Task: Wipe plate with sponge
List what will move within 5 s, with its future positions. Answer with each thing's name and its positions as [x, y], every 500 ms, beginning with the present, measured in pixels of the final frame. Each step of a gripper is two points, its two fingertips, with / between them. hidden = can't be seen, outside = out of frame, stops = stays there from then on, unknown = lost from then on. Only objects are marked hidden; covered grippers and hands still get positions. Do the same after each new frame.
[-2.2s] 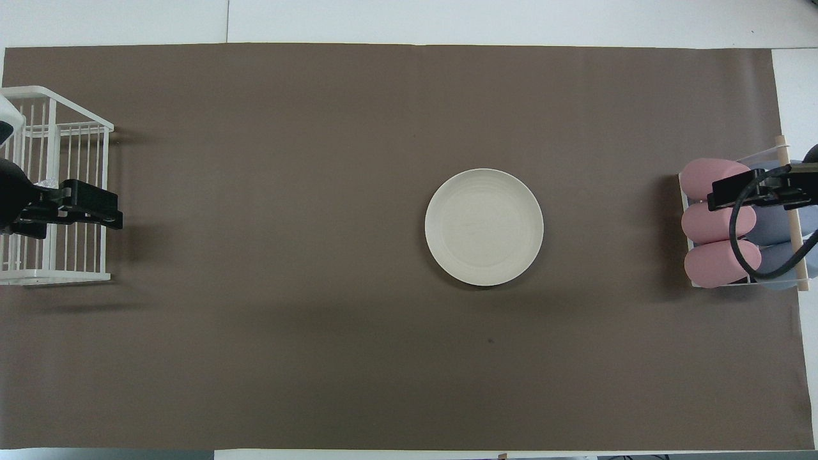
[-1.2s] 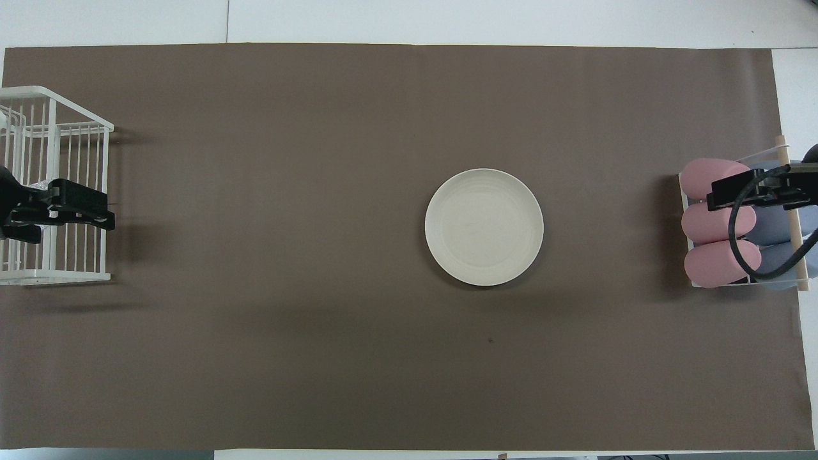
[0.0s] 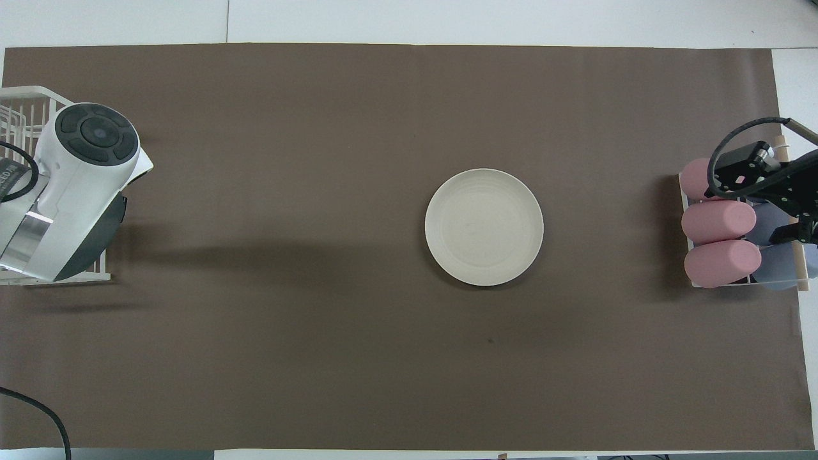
silver mesh sponge: hidden hidden hidden hidden hidden hidden [119, 221] [242, 209] [293, 219] [343, 258] [342, 293]
robot's left gripper: [81, 217]/[8, 207] [70, 223]/outside [49, 220]/[6, 215] [28, 218]/[24, 218] [13, 208]/[9, 207] [12, 205]/[8, 206] [131, 208]/[127, 209] [238, 194]/[236, 197] [290, 209]/[289, 211] [319, 262]/[319, 263] [315, 304]/[315, 304]
robot's right gripper: [772, 232]/[711, 190] [757, 250]/[713, 192] [755, 252]/[712, 194] [750, 253]/[710, 193] [742, 254]/[702, 194] [720, 255]/[682, 194] [699, 257]/[663, 194] [577, 292]/[551, 222] [512, 310]/[491, 237] [404, 325]/[399, 252] [379, 315]/[377, 249]

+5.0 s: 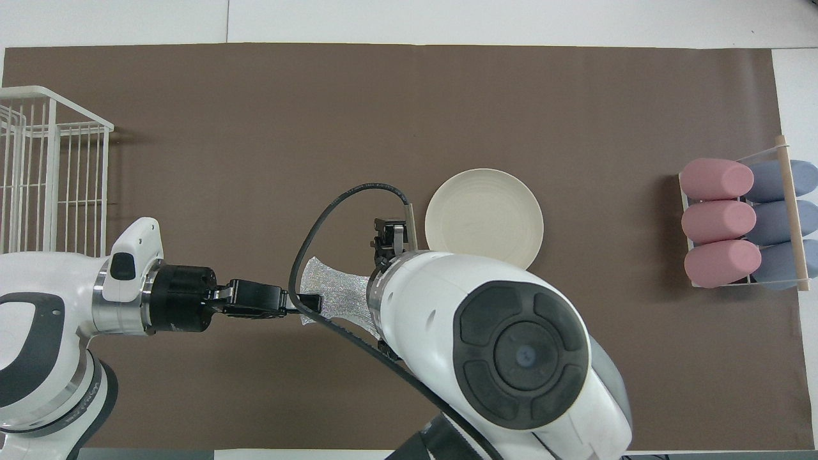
silver mesh sponge: [343, 294] [332, 280] [327, 279] [325, 285] [326, 288] [361, 284] [430, 249] [456, 246] [458, 243] [484, 229] [452, 238]
robot's left gripper: [316, 304]/[316, 304] [302, 288]/[303, 288] [301, 290]/[301, 291] [301, 295]/[302, 295] [301, 297]/[302, 298] [282, 302]/[280, 312] [270, 306]/[253, 318] [247, 308]/[216, 316] [213, 298]/[169, 305] [167, 273]/[110, 278] [138, 244]/[73, 253]
robot's right gripper: [381, 315]/[378, 247] [372, 325]/[370, 256] [358, 322]/[357, 254] [356, 301]/[356, 273] [354, 289]/[354, 281] [384, 276]/[383, 269] [463, 223]/[460, 218] [469, 231]/[467, 227] [474, 222]/[472, 218] [509, 207]/[506, 203] [462, 228]/[460, 224]

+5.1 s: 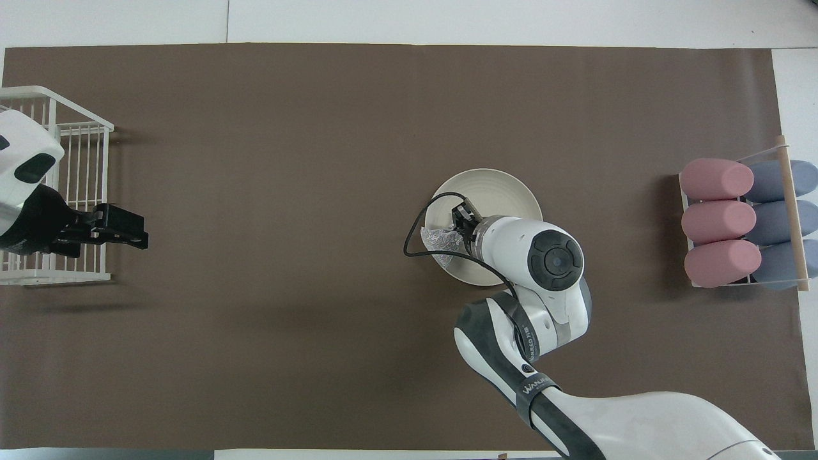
silver mesh sponge: [445, 240] [485, 228] [508, 220] [476, 232] [454, 244] [460, 250] [436, 268] [370, 284] [367, 281] [368, 272] [345, 261]
robot's left gripper: [135, 242]/[69, 252] [114, 231]/[42, 239] [121, 220]/[49, 228] [121, 212]/[50, 221] [120, 212]/[49, 221] [157, 207]/[96, 227] [251, 178]/[219, 227] [322, 187]/[304, 248] [352, 208]/[334, 268] [357, 230]/[348, 259] [351, 250]/[349, 254]
robot's right gripper: [459, 230]/[456, 227] [495, 212]/[492, 209] [515, 206]/[512, 203] [466, 227]/[464, 223] [472, 230]/[469, 226] [490, 239]/[487, 233] [462, 265]/[460, 258] [398, 280]/[397, 273] stops

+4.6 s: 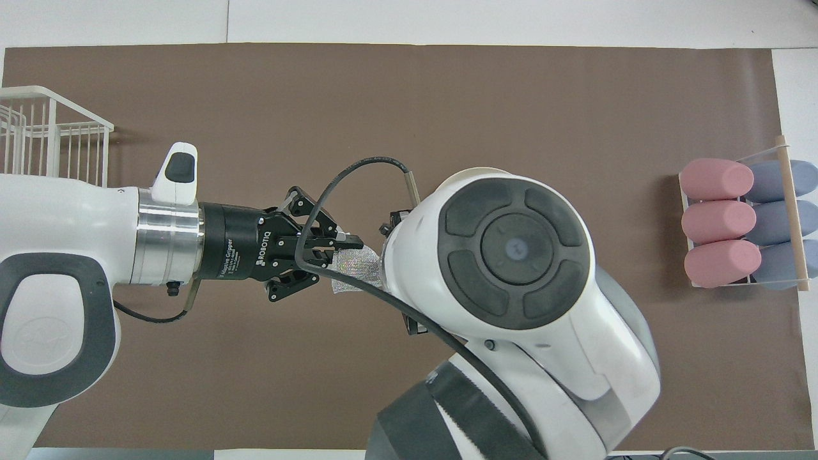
silver mesh sponge: [368, 270] [337, 258] [290, 241] [218, 242] [187, 259] [156, 275] [101, 281] hidden hidden hidden hidden
robot's left gripper: [357, 241]/[352, 256] [344, 246]/[342, 249] [266, 217]/[265, 220] [193, 218]/[192, 221] [168, 235]/[166, 237] [146, 246]/[142, 247] [92, 253]/[87, 253] [12, 217]/[7, 217] outside outside [6, 202]/[1, 202]
robot's right gripper: [401, 277]/[399, 270] [401, 285]/[397, 263] [444, 289]/[411, 227] [569, 230]/[509, 194] [677, 186]/[612, 171] [720, 192]/[651, 187] [760, 196]/[691, 199] [779, 216]/[709, 218] [778, 212]/[709, 214] [784, 212]/[715, 213] [785, 212]/[716, 213]

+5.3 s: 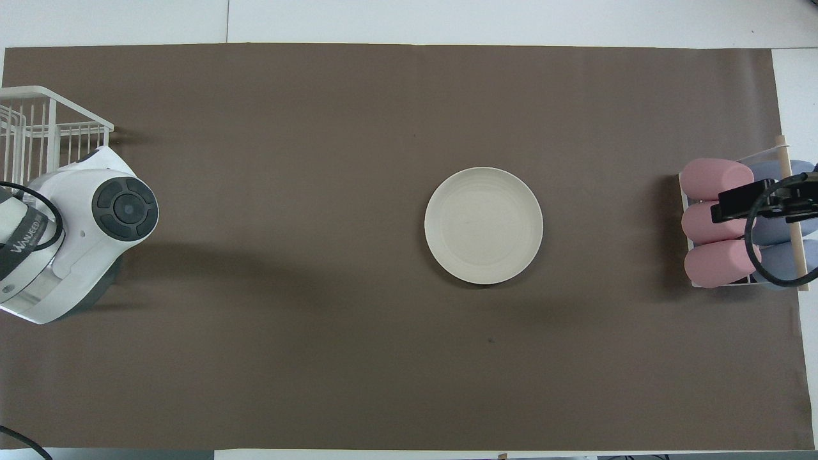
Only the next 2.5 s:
robot's left gripper: [15, 211]/[11, 211] [24, 212]/[11, 213] [56, 211]/outside [71, 205]/outside [88, 198]/[10, 214] [116, 209]/[45, 236]

